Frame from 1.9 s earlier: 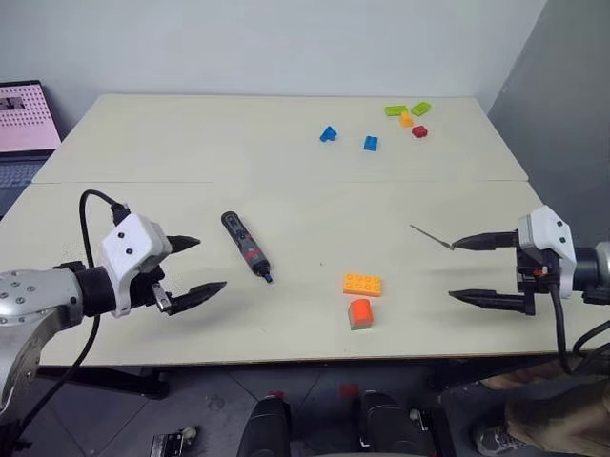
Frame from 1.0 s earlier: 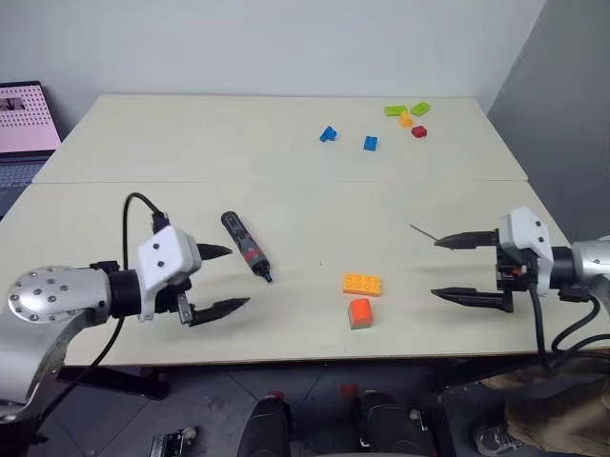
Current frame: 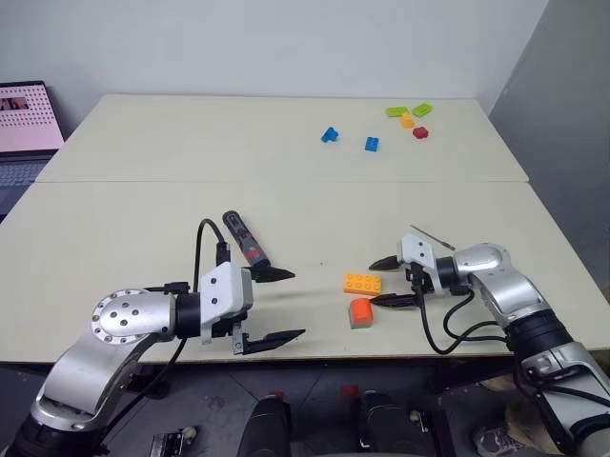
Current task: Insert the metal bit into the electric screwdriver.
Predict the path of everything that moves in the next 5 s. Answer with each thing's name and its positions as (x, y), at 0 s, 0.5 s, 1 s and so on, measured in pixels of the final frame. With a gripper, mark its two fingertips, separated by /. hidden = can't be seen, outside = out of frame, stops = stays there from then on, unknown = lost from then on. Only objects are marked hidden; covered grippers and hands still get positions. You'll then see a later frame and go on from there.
yellow-orange toy brick: (362, 285) (390, 249) (464, 233) (498, 229) stops
orange and green toy block: (360, 313) (360, 313) (360, 313) (360, 313) (361, 314) (362, 318) (398, 268) (504, 248) (510, 249) stops
left gripper: (295, 275)/(306, 330) (312, 255)/(325, 309) (330, 246)/(343, 299) (320, 258)/(331, 311) (291, 297)/(292, 355) (296, 291)/(300, 349) (317, 282)/(324, 341) (334, 266)/(340, 323) (318, 257)/(328, 311) (284, 241)/(289, 292) (270, 239)/(252, 282)
right gripper: (368, 268)/(369, 301) (396, 242)/(392, 260) (468, 230)/(458, 240) (481, 230)/(465, 246) (383, 273)/(383, 317) (363, 299)/(363, 329) (400, 256)/(392, 275) (510, 243)/(496, 250) (534, 233)/(502, 242) (462, 244)/(441, 279) (402, 262)/(394, 313)

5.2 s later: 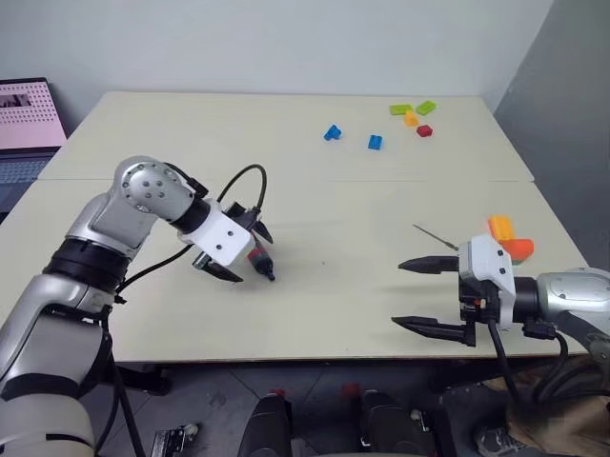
black electric screwdriver: (247, 246) (247, 246) (257, 236) (274, 220) (295, 217) (306, 229) (307, 234) (308, 236) (308, 237) (307, 235) (305, 232)
long metal bit: (433, 237) (433, 237) (433, 237) (433, 237) (433, 237) (433, 237) (433, 237) (433, 237) (427, 230) (400, 205) (355, 168)
left gripper: (273, 243)/(243, 281) (273, 253)/(248, 274) (281, 237)/(269, 253) (300, 207)/(299, 227) (304, 187)/(316, 201) (305, 195)/(323, 205) (307, 202)/(324, 214) (308, 205)/(326, 217) (308, 206)/(325, 218) (306, 203)/(323, 215) (303, 199)/(319, 210)
right gripper: (397, 267)/(391, 318) (396, 269)/(388, 322) (398, 260)/(389, 314) (403, 245)/(392, 299) (400, 222)/(389, 277) (405, 212)/(390, 258) (430, 208)/(407, 233) (437, 227)/(421, 243) (430, 228)/(423, 235) (404, 202)/(398, 208) (358, 168)/(352, 173)

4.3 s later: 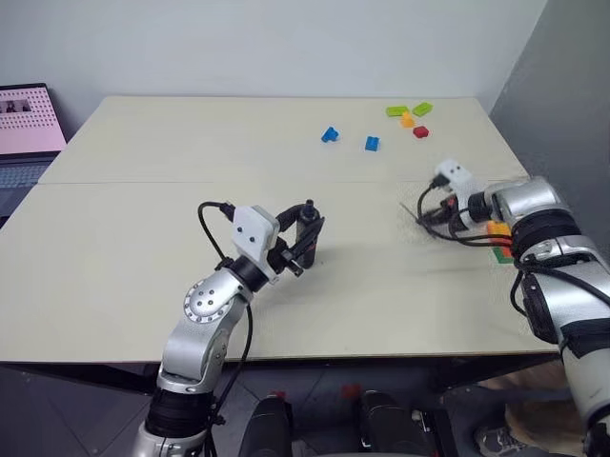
black electric screwdriver: (308, 236) (306, 233) (303, 230) (300, 225) (295, 219) stops
long metal bit: (418, 220) (373, 183) (328, 146) (297, 122) (291, 125) (284, 130) (280, 136) (282, 144) (283, 145) stops
left gripper: (308, 205)/(324, 217) (304, 201)/(321, 212) (301, 197)/(317, 207) (296, 192)/(313, 202) (290, 188)/(307, 196) stops
right gripper: (422, 216)/(417, 222) (376, 182)/(370, 187) (330, 147)/(324, 152) (299, 124)/(292, 129) (293, 128)/(286, 133) (286, 132)/(279, 137) (282, 137)/(276, 142) (284, 143)/(278, 148) (285, 144)/(279, 149) (286, 146)/(279, 150) (286, 149)/(280, 154)

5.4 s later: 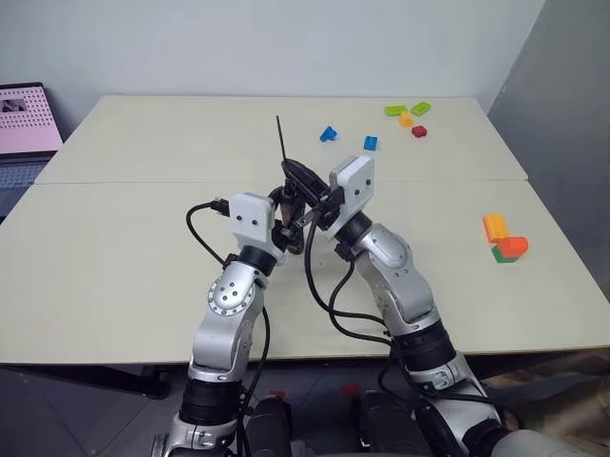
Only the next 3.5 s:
black electric screwdriver: (293, 219) (295, 218) (294, 218) (288, 215) (283, 211) (285, 213) (289, 216) (284, 218)
long metal bit: (284, 153) (287, 155) (286, 151) (306, 173) (325, 194) (345, 223) (351, 229) (344, 235)
left gripper: (286, 188)/(304, 196) (288, 188)/(306, 196) (287, 187)/(305, 194) (292, 192)/(303, 204) (296, 198)/(300, 213) (306, 209)/(302, 229) (315, 213)/(311, 234) (317, 208)/(311, 227)
right gripper: (287, 159)/(281, 163) (290, 162)/(284, 166) (293, 161)/(273, 176) (341, 177)/(325, 205) (389, 193)/(377, 235) (430, 208)/(422, 260) (426, 213)/(419, 265) (427, 214)/(418, 267)

